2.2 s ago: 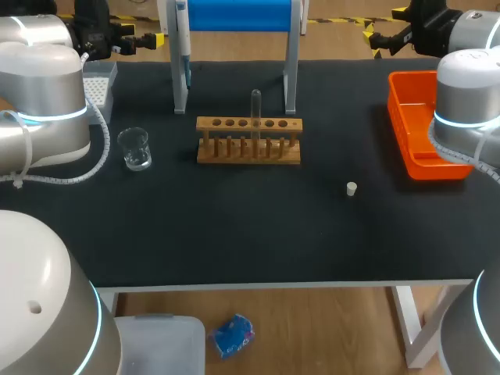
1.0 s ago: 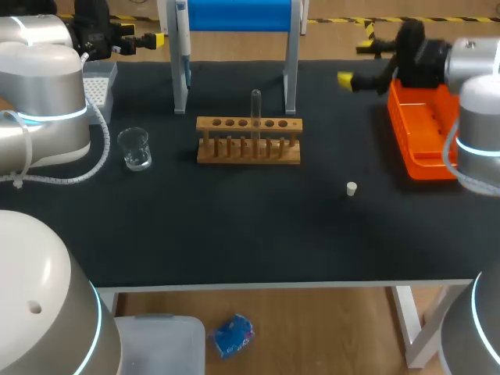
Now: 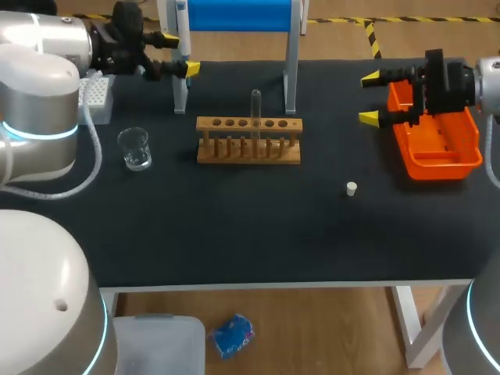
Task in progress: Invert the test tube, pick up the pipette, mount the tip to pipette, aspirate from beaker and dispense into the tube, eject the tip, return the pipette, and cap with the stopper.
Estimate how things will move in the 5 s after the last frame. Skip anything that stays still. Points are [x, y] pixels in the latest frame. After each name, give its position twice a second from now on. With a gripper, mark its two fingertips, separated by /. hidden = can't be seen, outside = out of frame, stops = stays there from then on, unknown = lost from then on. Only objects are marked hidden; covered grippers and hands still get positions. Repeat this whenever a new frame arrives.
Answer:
robot's left gripper: [180, 43]/[198, 64] [179, 51]/[199, 73] [188, 73]/[206, 96] [192, 92]/[211, 117] stops
robot's right gripper: [357, 116]/[358, 86] [357, 116]/[358, 85] [357, 116]/[358, 85] [357, 116]/[358, 85] [356, 117]/[356, 86] [313, 116]/[307, 84] [270, 113]/[264, 85] [256, 116]/[249, 90] [250, 113]/[245, 98] [248, 112]/[245, 103] [247, 107]/[246, 102]

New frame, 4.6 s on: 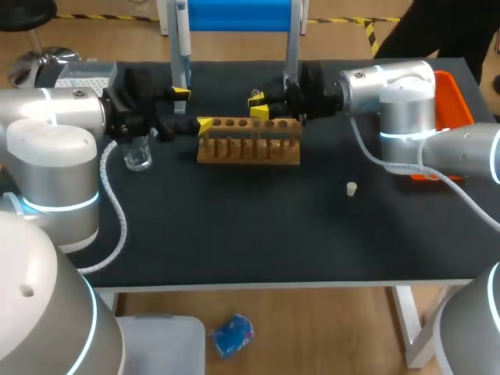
clear glass test tube: [255, 123] [255, 119] [256, 113] [257, 107] [258, 99] [264, 91] [270, 83] [272, 75] [269, 74] [271, 82] [273, 88]
robot's right gripper: [247, 111]/[246, 106] [248, 105]/[246, 99] [248, 98]/[247, 92] [250, 92]/[248, 86] [250, 83]/[248, 77] [260, 64]/[257, 58] [262, 65]/[260, 58] [263, 42]/[262, 39] [255, 45]/[254, 47] [256, 50]/[256, 57] [257, 63]/[257, 71]

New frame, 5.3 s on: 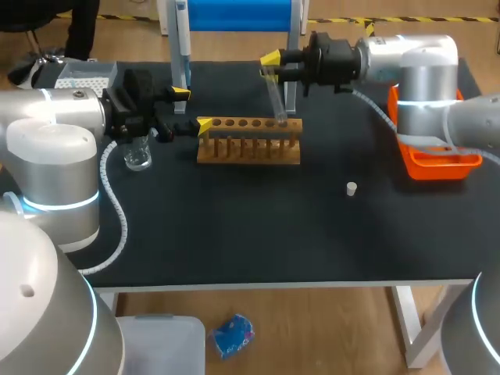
robot's left gripper: [191, 95]/[210, 120] [191, 95]/[210, 120] [206, 84]/[224, 118] [205, 85]/[218, 126] [213, 82]/[223, 125] [237, 86]/[238, 123] [240, 83]/[239, 116] [251, 84]/[248, 117] [284, 88]/[279, 120] [284, 89]/[280, 114] [288, 93]/[285, 112]

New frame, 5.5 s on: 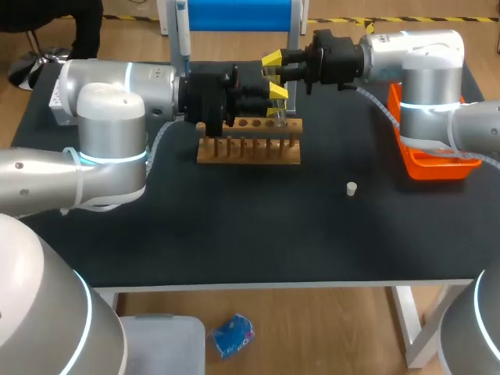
clear glass test tube: [275, 90] [275, 90] [274, 90] [274, 90] [274, 90] [274, 90] [274, 90] [274, 90] [276, 85] [277, 73] [271, 68]
robot's left gripper: [288, 98]/[287, 106] [287, 98]/[286, 105] [287, 98]/[286, 105] [287, 98]/[286, 105] [287, 98]/[286, 105] [287, 98]/[286, 105] [287, 98]/[286, 105] [287, 98]/[286, 105] [287, 99]/[286, 107] [285, 65]/[284, 75] [284, 62]/[283, 73]
robot's right gripper: [259, 64]/[259, 71] [260, 53]/[259, 81] [271, 51]/[269, 80] [302, 75]/[300, 84] [298, 90]/[300, 78] [306, 116]/[305, 88] [314, 125]/[307, 90] stops

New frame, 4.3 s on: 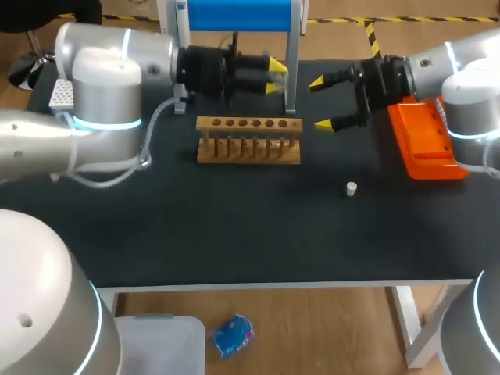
clear glass test tube: [279, 77] [274, 67] [266, 69] [257, 71] [260, 72] [263, 74] [263, 78] [262, 81] [258, 86] [258, 91] [256, 96]
robot's left gripper: [288, 73]/[286, 83] [284, 61]/[283, 71] [277, 56]/[277, 66] [270, 54]/[270, 61] [271, 55]/[272, 62] [277, 56]/[280, 62] [276, 62]/[279, 68] [270, 64]/[272, 69] [266, 67]/[268, 73] [267, 73]/[269, 79] [264, 76]/[267, 82]

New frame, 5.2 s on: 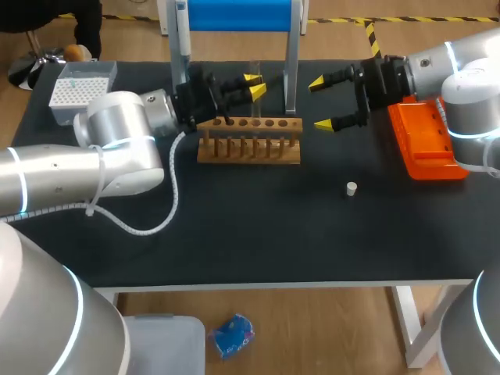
clear glass test tube: [255, 98] [255, 103] [255, 105] [255, 107] [255, 110] [256, 115] stops
robot's left gripper: [263, 79]/[265, 84] [264, 85]/[266, 91] [264, 88]/[265, 94] [263, 89]/[265, 95] [262, 96]/[264, 102] [259, 92]/[263, 105] [248, 69]/[255, 95] [211, 57]/[221, 86] [194, 60]/[205, 91] [106, 64]/[128, 86] [62, 69]/[93, 85]

